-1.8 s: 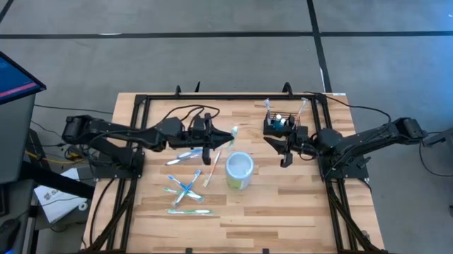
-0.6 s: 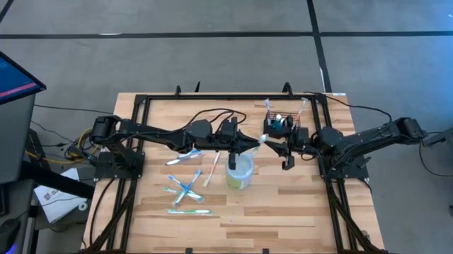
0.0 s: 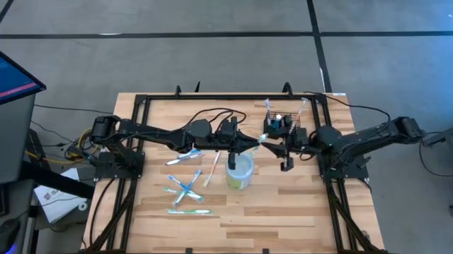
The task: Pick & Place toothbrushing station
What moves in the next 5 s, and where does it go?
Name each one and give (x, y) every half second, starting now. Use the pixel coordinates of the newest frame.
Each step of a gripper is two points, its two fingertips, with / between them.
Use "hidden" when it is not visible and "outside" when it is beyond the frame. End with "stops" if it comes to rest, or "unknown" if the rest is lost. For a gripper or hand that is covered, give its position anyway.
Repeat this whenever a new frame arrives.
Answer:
green and white toothbrush: (258, 145) (258, 146) (259, 147) (267, 139) (278, 128) (290, 116) (293, 113) (297, 110) (300, 108) (299, 114) (298, 117)
robot's left gripper: (259, 142)/(259, 142) (259, 143)/(259, 143) (259, 142)/(259, 144) (249, 140)/(249, 143) (237, 138)/(237, 140) stops
robot's right gripper: (261, 143)/(261, 136) (252, 144)/(252, 140) (252, 143)/(252, 143) (261, 133)/(261, 133) (276, 116)/(276, 116) (288, 106)/(288, 106) (297, 102)/(297, 102) (300, 101)/(300, 101) (300, 99)/(300, 99) (299, 107)/(299, 107) (296, 111)/(297, 110)

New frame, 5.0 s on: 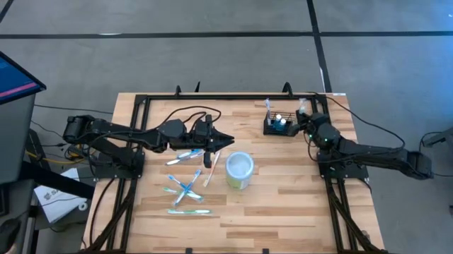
robot's left gripper: (234, 138)/(234, 141) (234, 138)/(234, 141) (234, 140)/(234, 142) (220, 131)/(220, 134) (213, 132)/(213, 134) (209, 126)/(210, 128) (194, 120)/(196, 121) (190, 124)/(191, 126) (190, 134)/(192, 136) (188, 137)/(190, 139) (184, 140)/(186, 142)
robot's right gripper: (296, 111)/(297, 110) (295, 111)/(298, 110) (295, 108)/(299, 107) (295, 106)/(298, 105) (295, 110)/(301, 108) (294, 113)/(302, 108) (290, 120)/(295, 115) (288, 127)/(292, 121) (284, 133)/(287, 126) (280, 133)/(283, 126) (280, 132)/(283, 126)

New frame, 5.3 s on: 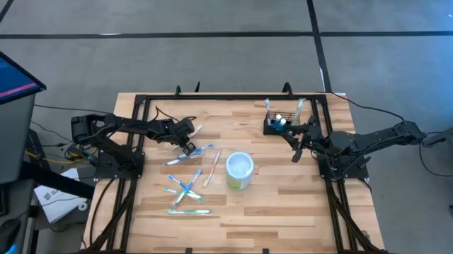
orange and white toothbrush: (187, 138) (194, 129) (203, 121) (211, 115) (218, 116) (227, 120) (230, 124) stops
robot's left gripper: (185, 139)/(186, 140) (190, 134)/(190, 135) (199, 124)/(199, 125) (210, 118)/(210, 119) (219, 120)/(219, 120) (228, 124)/(229, 124) (230, 130)/(230, 130) stops
robot's right gripper: (280, 132)/(283, 126) (280, 133)/(283, 127) (276, 133)/(279, 127) (274, 135)/(276, 129) (267, 130)/(269, 124) (251, 125)/(253, 118) (235, 127)/(235, 119) (233, 127)/(233, 120) (233, 127)/(234, 120) (233, 126)/(234, 119) (222, 128)/(222, 122)

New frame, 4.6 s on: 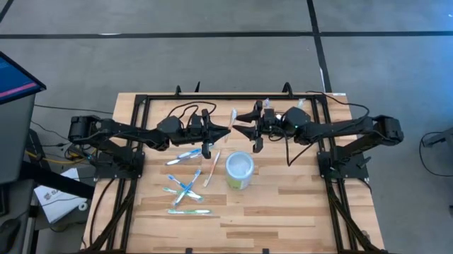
orange and white toothbrush: (231, 126) (231, 127) (231, 127) (239, 124) (252, 120) (265, 115) (269, 114) (273, 113) (277, 112) (272, 116) (270, 119)
robot's right gripper: (233, 126)/(233, 118) (223, 126)/(223, 121) (224, 125)/(224, 124) (227, 120)/(227, 120) (238, 115)/(238, 115) (257, 109)/(257, 109) (265, 104)/(265, 104) (269, 104)/(269, 104) (271, 107)/(271, 107) (265, 111)/(266, 111) (264, 113)/(266, 112)

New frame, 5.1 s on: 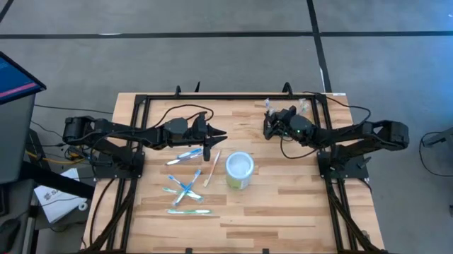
purple and white toothbrush: (184, 159) (184, 159) (184, 159) (184, 159) (184, 159) (184, 159) (184, 159) (184, 160) (187, 158) (194, 149) (203, 141)
robot's left gripper: (226, 134)/(227, 137) (225, 136)/(226, 139) (220, 140)/(221, 143) (205, 146)/(206, 149) (198, 155)/(199, 158) (195, 155)/(196, 158) (192, 157)/(193, 160) (191, 159)/(192, 160) (194, 158)/(194, 158) (203, 145)/(203, 145) (209, 131)/(209, 131)
robot's right gripper: (264, 114)/(266, 112) (264, 113)/(269, 109) (264, 119)/(268, 114) (267, 122)/(271, 116) (265, 131)/(268, 125) (264, 134)/(267, 128) stops

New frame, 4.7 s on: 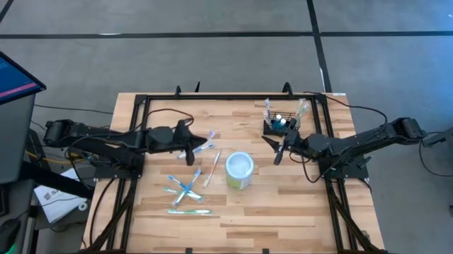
purple and white toothbrush: (197, 145) (207, 139) (217, 133) (225, 131) (233, 132) (239, 132) (242, 132) (243, 133) (245, 133) stops
robot's left gripper: (206, 140)/(206, 140) (209, 128)/(209, 128) (218, 127)/(218, 127) (235, 128)/(235, 128) (243, 129)/(243, 129) (243, 129)/(243, 129) (244, 128)/(244, 128) (248, 131)/(248, 131) stops
robot's right gripper: (262, 136)/(265, 130) (260, 134)/(262, 127) (252, 133)/(255, 126) (251, 131)/(253, 124) (250, 132)/(252, 125) (251, 131)/(252, 125) (251, 132)/(252, 126) (251, 132)/(252, 126) (251, 130)/(252, 125) (241, 132)/(242, 127) (244, 136)/(245, 130)

